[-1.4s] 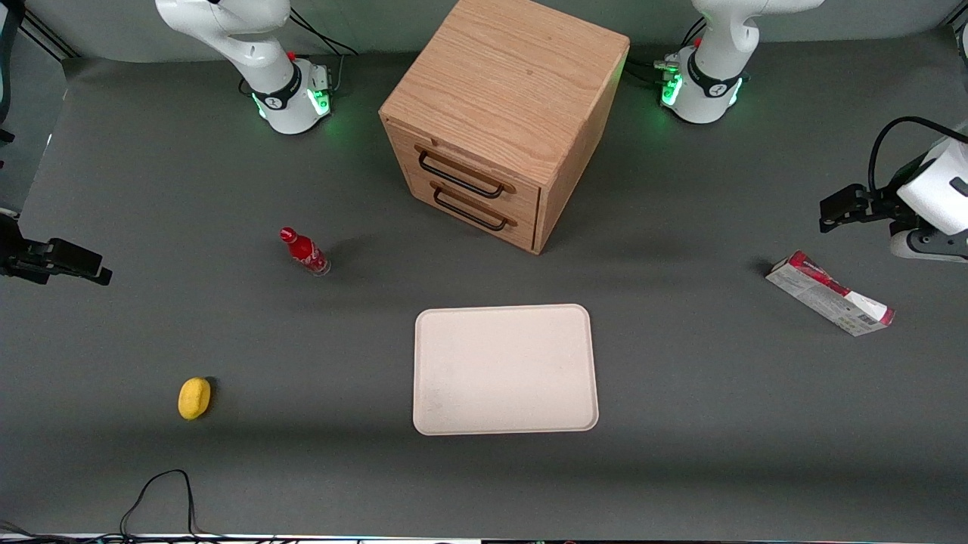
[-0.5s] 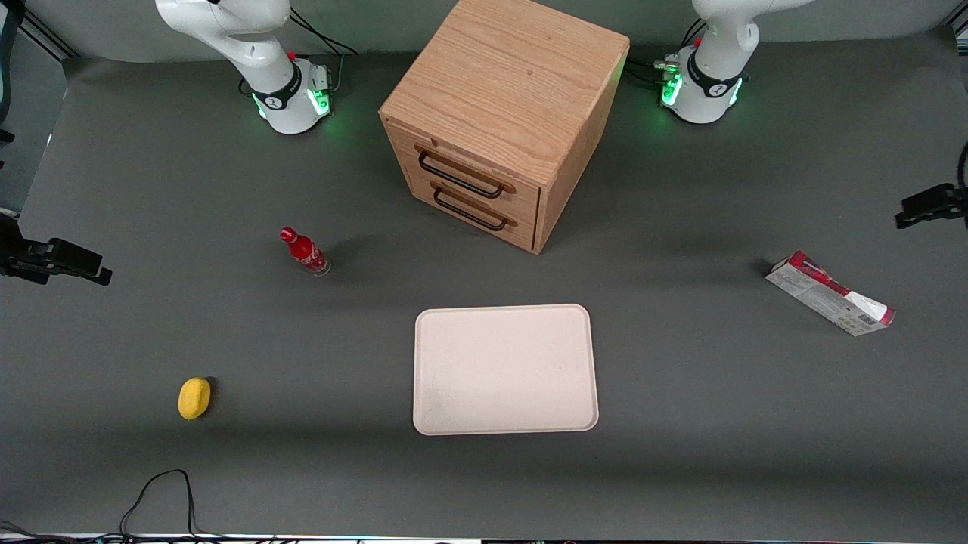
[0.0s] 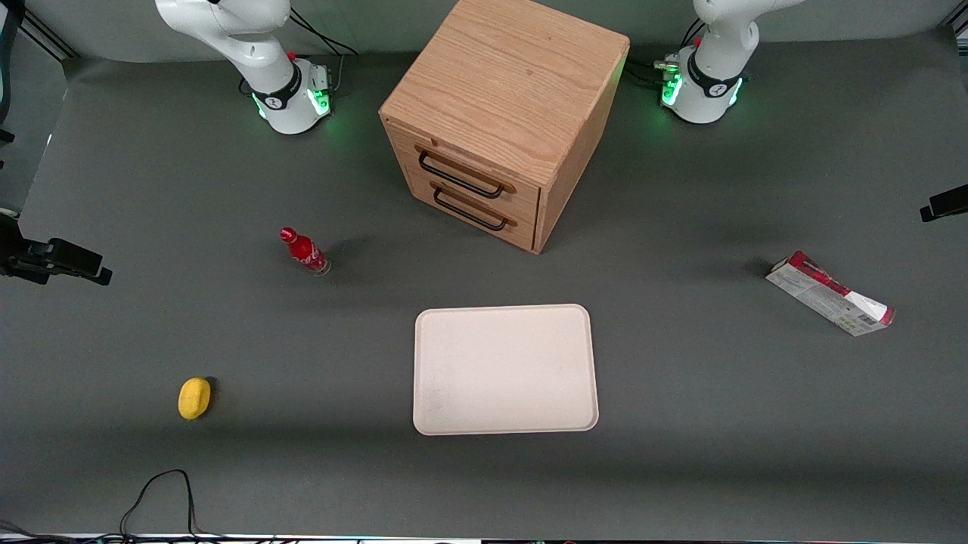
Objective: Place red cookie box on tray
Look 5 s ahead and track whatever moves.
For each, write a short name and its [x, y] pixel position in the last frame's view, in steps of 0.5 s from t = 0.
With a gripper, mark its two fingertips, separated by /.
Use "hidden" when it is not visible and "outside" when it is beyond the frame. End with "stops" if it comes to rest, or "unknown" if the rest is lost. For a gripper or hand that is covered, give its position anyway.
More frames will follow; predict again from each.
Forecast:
red and white cookie box: [829, 293] [829, 293] [829, 293] [829, 293] [829, 293] [829, 293] [831, 293] [861, 291] [930, 263] [919, 268] [800, 279]
gripper: [926, 216]/outside [929, 220]/outside [889, 252]/[917, 216] [846, 284]/[870, 252] [826, 297]/[849, 267] [821, 302]/[842, 274] [830, 294]/[833, 290] [851, 293]/[851, 292] [957, 257]/[958, 256] [940, 262]/[941, 261] [798, 277]/[799, 276]

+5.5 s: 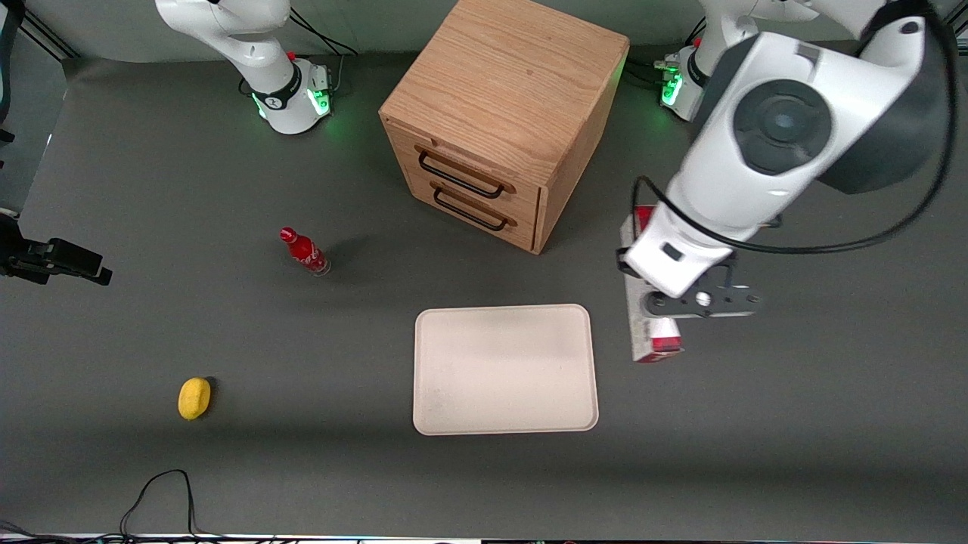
red and white cookie box: [650, 284] [595, 304] [576, 346] [567, 359] stops
gripper: [650, 279]/[652, 279] [589, 289]/[591, 289] [571, 347]/[572, 347] [562, 359]/[563, 359] [566, 357]/[567, 357] [564, 360]/[584, 358] [571, 333]/[621, 324] [605, 285]/[663, 271] [710, 266]/[770, 255] [784, 257]/[845, 249] [830, 255]/[894, 249]

